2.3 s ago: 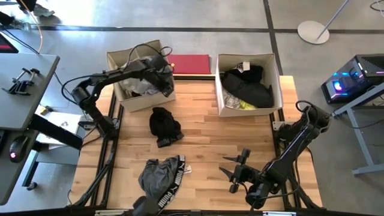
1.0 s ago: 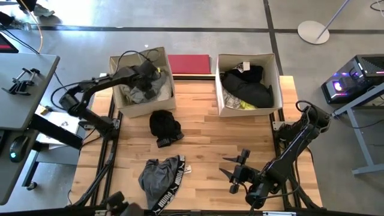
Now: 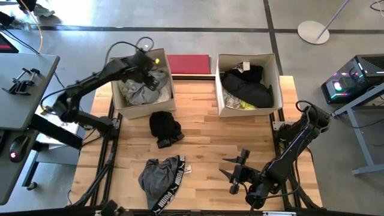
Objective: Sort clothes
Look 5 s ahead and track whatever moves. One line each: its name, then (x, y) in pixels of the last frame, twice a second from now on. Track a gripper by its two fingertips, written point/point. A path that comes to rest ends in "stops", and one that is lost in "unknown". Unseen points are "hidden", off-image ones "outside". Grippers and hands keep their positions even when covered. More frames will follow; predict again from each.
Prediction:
beige fabric bin with gray clothes: (142, 83) (142, 83) (142, 83) (142, 83) (142, 84) (142, 86) (143, 89) stops
black underwear: (165, 129) (165, 129) (165, 129) (165, 129) (165, 129) (166, 133) (167, 137) stops
robot's left gripper: (146, 77)/(152, 81) (141, 81)/(146, 86) (157, 88)/(159, 93) (157, 112)/(159, 117) (155, 103)/(158, 109) (153, 113)/(153, 113) (149, 109)/(149, 109) (149, 107)/(149, 107) (150, 102)/(151, 108) (159, 135)/(158, 139) (162, 154)/(162, 156)
robot's right gripper: (219, 168)/(222, 159) (219, 167)/(222, 158) (219, 167)/(222, 158) (219, 167)/(222, 158) (219, 167)/(222, 158) (218, 168)/(222, 158) (218, 167)/(222, 158) (216, 163)/(219, 154) (216, 164)/(219, 155) (215, 165)/(218, 156) (231, 181)/(233, 170)

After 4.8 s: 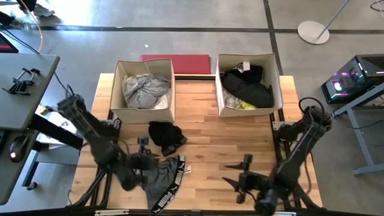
black underwear: (167, 137) (167, 137) (175, 138) (189, 148) (190, 150) (200, 139) (237, 100) (260, 75) (253, 87) (254, 90) (253, 92)
robot's left gripper: (160, 155)/(160, 157) (163, 140)/(166, 143) (174, 139)/(177, 144) (189, 154)/(189, 154) (192, 154)/(192, 154) (187, 146)/(187, 154) (177, 139)/(178, 148) (177, 140)/(179, 149) (179, 139)/(180, 147) (168, 161)/(166, 170) (159, 162)/(158, 170)
robot's right gripper: (222, 176)/(224, 166) (230, 168)/(234, 159) (211, 155)/(215, 148) (198, 154)/(199, 146) (191, 155)/(192, 147) (200, 145)/(200, 145) (246, 98)/(246, 98) (262, 76)/(263, 75) (249, 93)/(254, 91) (257, 77)/(265, 74) (238, 90)/(245, 87)

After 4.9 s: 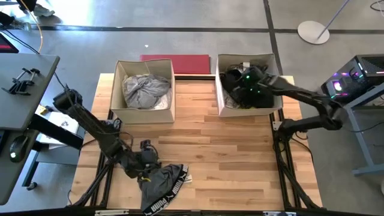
gray Puma boxer briefs: (162, 186) (162, 186) (166, 159) (170, 133) (150, 85) (153, 73) (154, 74) (154, 83) (154, 92) stops
robot's left gripper: (159, 160)/(159, 168) (159, 162)/(159, 170) (168, 162)/(168, 162) (175, 135)/(175, 135) (135, 48)/(135, 48) (130, 29)/(130, 29) (151, 55)/(151, 55) (147, 95)/(147, 95) (152, 81)/(155, 85) (153, 94)/(154, 99) (162, 111)/(161, 113)
robot's right gripper: (240, 87)/(247, 84) (239, 81)/(247, 77) (233, 87)/(238, 80) (217, 145)/(216, 135) (214, 148)/(214, 139) (213, 147)/(214, 138) (213, 147)/(213, 139) (213, 147)/(213, 139) (213, 144)/(214, 136) (203, 144)/(206, 133) (231, 111)/(234, 101)

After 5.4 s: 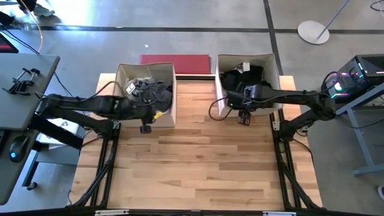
beige fabric bin with gray clothes: (145, 95) (156, 97) (164, 100) (169, 101) (166, 95) stops
beige fabric bin with black clothes: (248, 85) (238, 94) (234, 97) (234, 98) (234, 98) (234, 98) (234, 98) (233, 98) stops
black underwear: (254, 94) (244, 100) (238, 104) (236, 104) stops
gray Puma boxer briefs: (152, 94) (163, 97) (170, 98) (175, 97) (173, 92) stops
robot's left gripper: (158, 108)/(159, 114) (171, 117)/(171, 118) (193, 129)/(193, 129) (198, 116)/(197, 120) (195, 113)/(195, 118) (171, 114)/(172, 119) (181, 120)/(181, 120) (187, 135)/(187, 135) (196, 127)/(196, 127) (195, 117)/(194, 122) (149, 78)/(149, 79)
robot's right gripper: (243, 111)/(245, 104) (230, 114)/(230, 114) (212, 122)/(212, 121) (210, 121)/(210, 117) (216, 122)/(216, 116) (214, 125)/(216, 115) (215, 128)/(217, 118) (219, 126)/(219, 124) (218, 124)/(218, 124) (216, 124)/(216, 119) (246, 92)/(250, 86)

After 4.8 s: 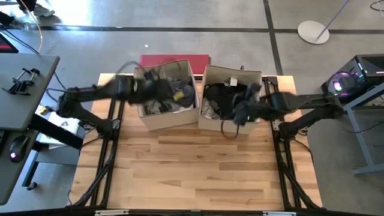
beige fabric bin with gray clothes: (166, 95) (166, 95) (171, 94) (177, 93) (170, 95) (163, 96) (162, 97) (162, 96) (160, 92) stops
beige fabric bin with black clothes: (231, 100) (231, 100) (232, 100) (232, 100) (228, 99) (223, 99) (223, 98) (222, 98) (221, 95) stops
black underwear: (236, 107) (236, 107) (238, 108) (239, 107) (234, 105) (230, 104) (229, 103) (229, 103) (228, 99) stops
gray Puma boxer briefs: (173, 92) (173, 92) (179, 91) (185, 91) (178, 93) (172, 94) (170, 95) (170, 94) (169, 90) stops
robot's left gripper: (169, 86)/(171, 90) (125, 79)/(125, 79) (144, 79)/(144, 79) (160, 70)/(160, 70) (146, 60)/(146, 60) (148, 90)/(148, 90) (153, 142)/(153, 142) (161, 128)/(161, 128) (168, 127)/(168, 127) (160, 142)/(160, 142) (161, 125)/(161, 125)
robot's right gripper: (232, 105)/(235, 98) (256, 83)/(261, 79) (277, 81)/(283, 78) (270, 82)/(276, 79) (246, 78)/(252, 76) (256, 81)/(260, 77) (247, 134)/(247, 134) (226, 130)/(226, 130) (217, 125)/(217, 125) (243, 135)/(243, 135) (248, 130)/(248, 130)

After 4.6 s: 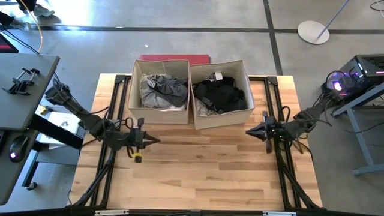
robot's left gripper: (160, 141)/(160, 141) (160, 120)/(160, 120) (156, 123)/(156, 123) (154, 132)/(154, 132) (153, 146)/(153, 146) (161, 133)/(161, 133) (161, 121)/(161, 121) (161, 126)/(161, 126) stops

